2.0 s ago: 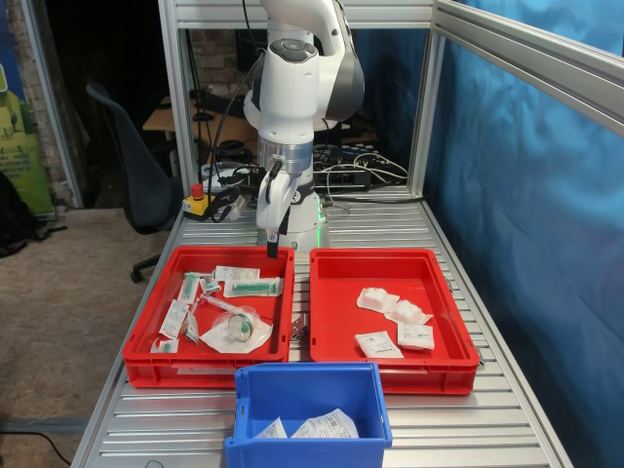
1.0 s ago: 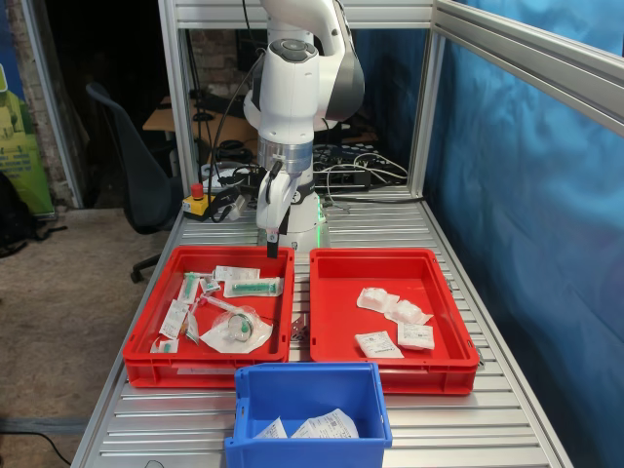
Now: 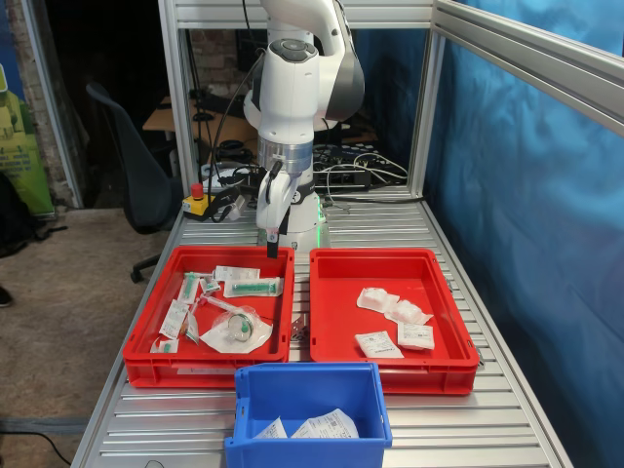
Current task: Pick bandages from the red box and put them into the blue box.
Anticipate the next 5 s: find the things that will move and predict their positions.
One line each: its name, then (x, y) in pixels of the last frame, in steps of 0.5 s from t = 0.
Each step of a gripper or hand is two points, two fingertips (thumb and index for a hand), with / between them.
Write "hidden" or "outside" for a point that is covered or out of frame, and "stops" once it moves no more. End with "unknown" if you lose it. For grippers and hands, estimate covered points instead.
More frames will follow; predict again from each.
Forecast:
gripper: (281, 227)/(271, 249) (281, 227)/(271, 249) (281, 227)/(271, 249) (283, 227)/(274, 249) (302, 229)/(298, 252) (342, 242)/(346, 265) (356, 262)/(362, 287) (349, 269)/(354, 294) (349, 270)/(354, 294) (356, 269)/(363, 292) (363, 267)/(373, 290)

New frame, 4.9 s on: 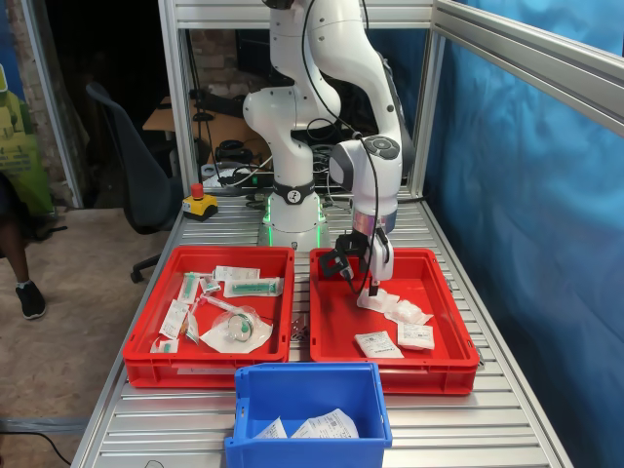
white wrapped bandage roll: (377, 299) (377, 299) (377, 299) (378, 300) (381, 301) (383, 301) (384, 300) (380, 299) (372, 274) (365, 250) (354, 255)
gripper: (362, 267)/(372, 289) (366, 273)/(376, 295) (365, 276)/(375, 299) (369, 281)/(379, 304) (373, 285)/(384, 308) (377, 289)/(383, 303) (380, 294)/(382, 299) (378, 294)/(379, 297) (365, 273)/(366, 276) (360, 239)/(361, 242) (349, 239)/(349, 242)

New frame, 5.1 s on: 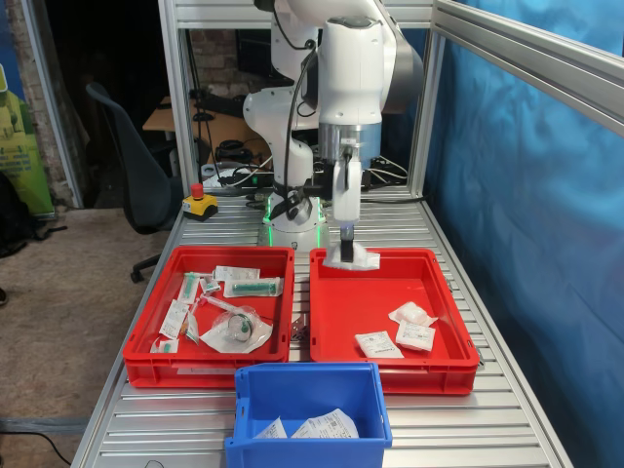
white wrapped bandage roll: (351, 257) (337, 313) (324, 341) (312, 355) (302, 355) (281, 394) (272, 417) stops
gripper: (346, 248)/(346, 250) (332, 298)/(331, 301) (320, 334)/(319, 338) (304, 344)/(303, 347) (298, 342)/(296, 346) (290, 342)/(288, 346) (292, 335)/(283, 352) (299, 332)/(287, 357) (339, 321)/(333, 346) (367, 272)/(368, 289) (318, 242)/(313, 258)

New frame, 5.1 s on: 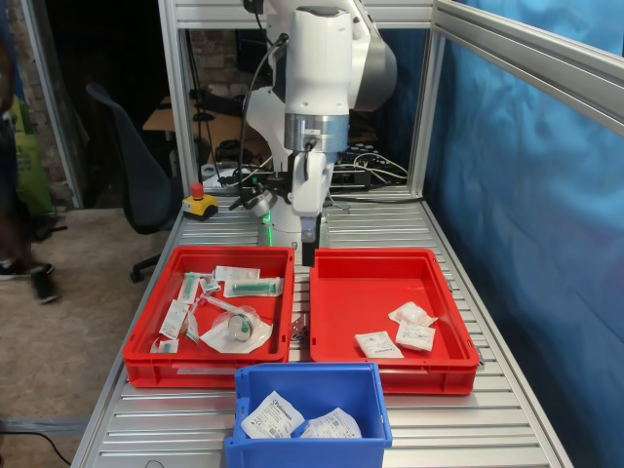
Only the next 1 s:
hand on the left: outside (37, 162)/(26, 171) (41, 144)/(32, 151)
hand on the right: outside (117, 89)/(125, 88) (204, 110)/(214, 109)
gripper: (312, 239)/(306, 255) (289, 223)/(279, 239) (283, 207)/(272, 222)

